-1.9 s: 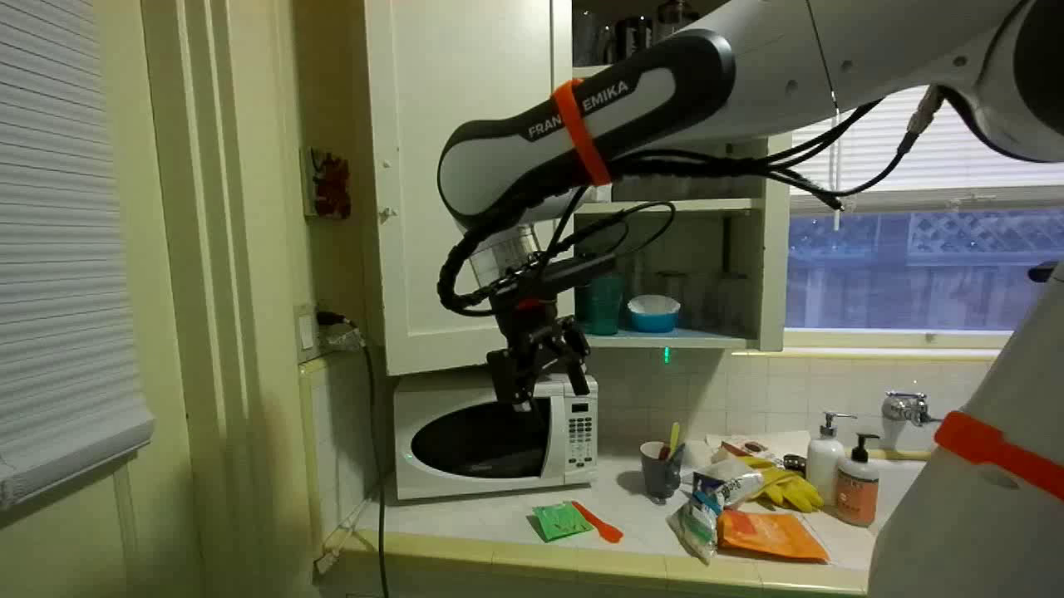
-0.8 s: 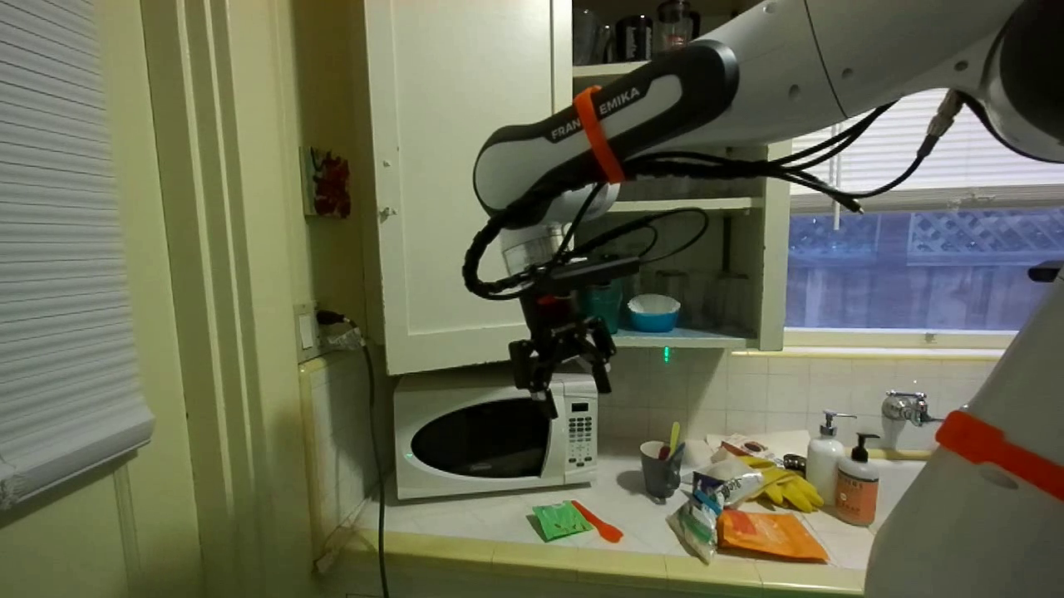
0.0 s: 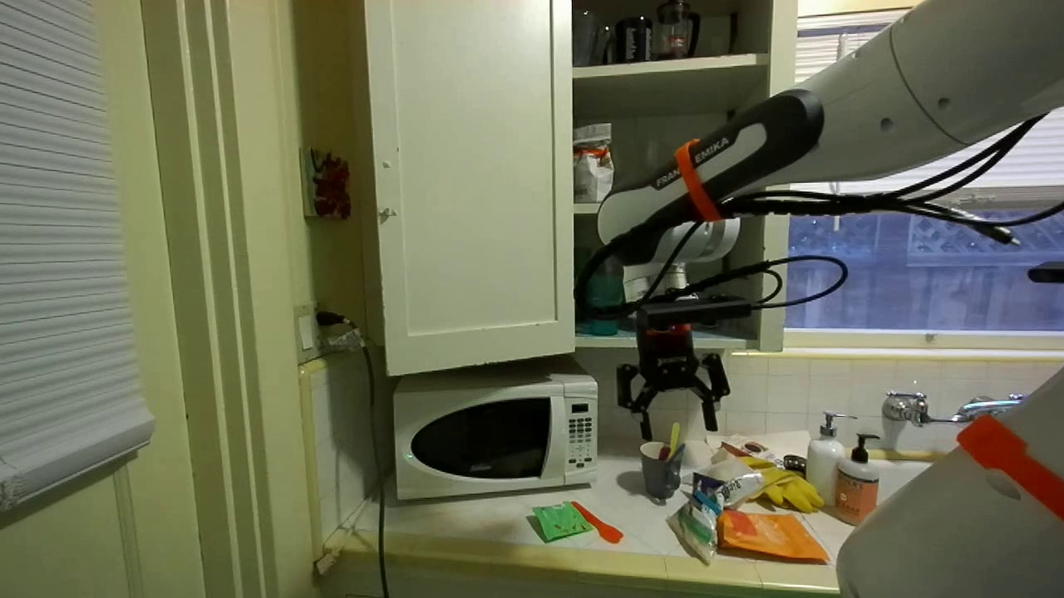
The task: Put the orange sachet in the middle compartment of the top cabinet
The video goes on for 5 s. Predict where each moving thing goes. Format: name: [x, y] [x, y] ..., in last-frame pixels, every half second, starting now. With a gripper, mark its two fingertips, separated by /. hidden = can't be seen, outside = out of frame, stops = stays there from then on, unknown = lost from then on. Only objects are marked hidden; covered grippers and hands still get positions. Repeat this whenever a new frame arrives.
gripper: [711, 431]/[652, 441] [721, 435]/[659, 435] [793, 469]/[728, 452] [824, 466]/[766, 439] [836, 466]/[784, 438] [839, 467]/[793, 434] [847, 471]/[812, 432] [878, 494]/[838, 454] [869, 503]/[835, 461] [825, 524]/[795, 481] [826, 539]/[796, 494]

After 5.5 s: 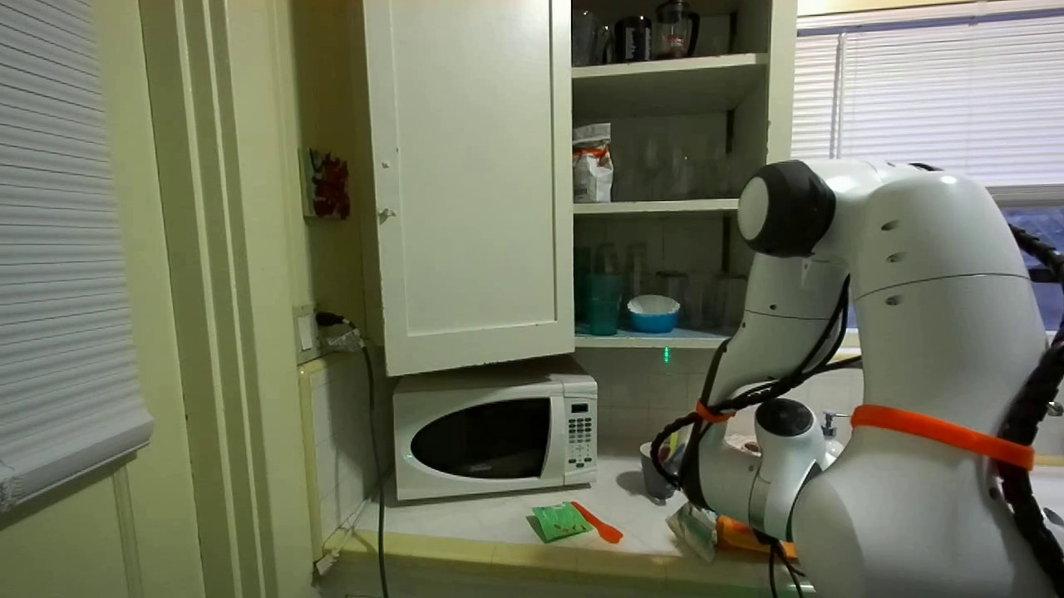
orange sachet: [770, 538] [770, 540] [770, 540] hidden hidden hidden hidden [774, 528] [795, 522] hidden [791, 440]
gripper: [819, 541]/[791, 495] [807, 548]/[782, 502] [809, 562]/[784, 514] [816, 561]/[791, 513] [806, 559]/[782, 511] [786, 547]/[765, 508] [785, 541]/[778, 527] [771, 520]/[770, 520] [829, 504]/[829, 503] [822, 461]/[821, 461] [789, 417]/[788, 417]

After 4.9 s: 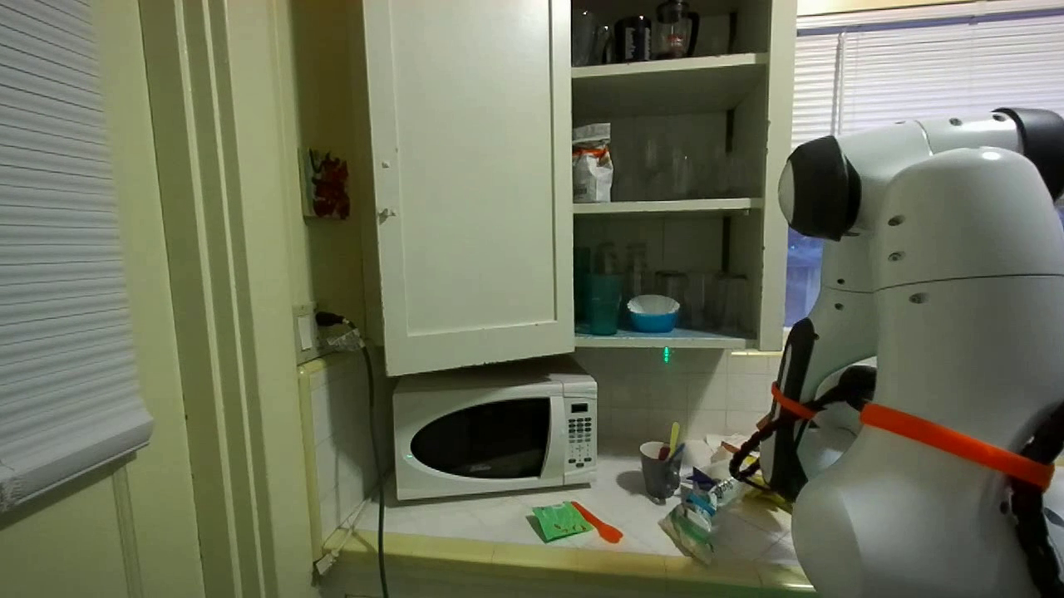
orange sachet: [801, 453] [764, 407] [748, 400] [679, 392] [662, 339] [658, 275] [675, 223] [690, 190] [703, 156] [709, 114] [679, 141]
gripper: [800, 429]/[799, 429] [759, 387]/[758, 387] [745, 383]/[744, 383] [673, 379]/[672, 378] [649, 319]/[648, 319] [666, 257]/[666, 257] [694, 209]/[693, 209] [710, 178]/[710, 178] [730, 140]/[729, 140] [728, 101]/[727, 101] [696, 128]/[696, 128]

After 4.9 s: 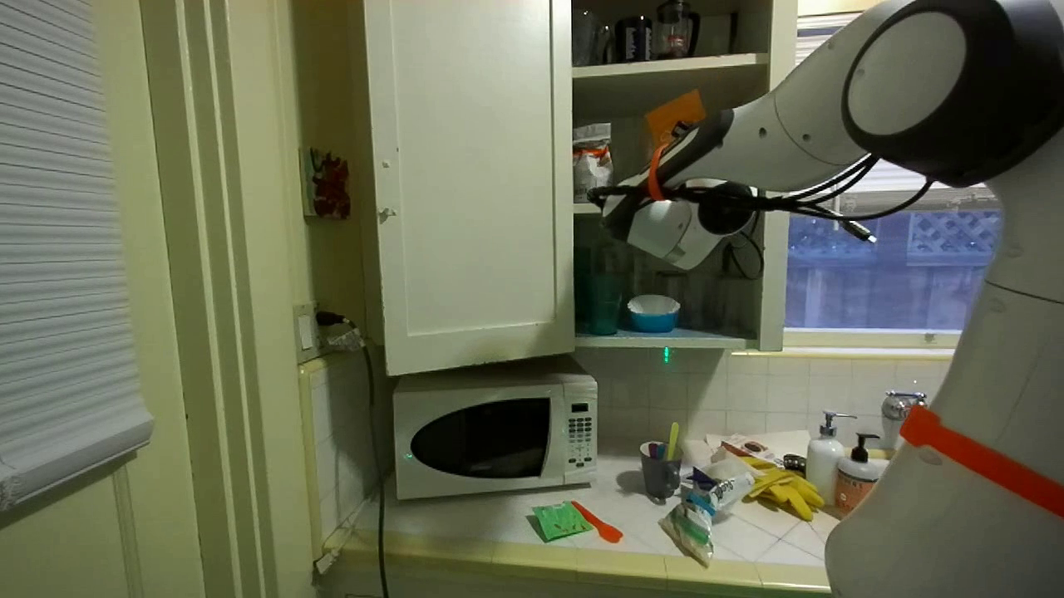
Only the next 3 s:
orange sachet: [682, 140] [673, 146] [664, 152] [652, 157] [638, 160] stops
gripper: [699, 128]/[699, 128] [689, 132]/[688, 131] [679, 142]/[679, 141] [664, 148]/[664, 148] [649, 153]/[649, 153] [651, 157]/[645, 152] [672, 135]/[649, 113]

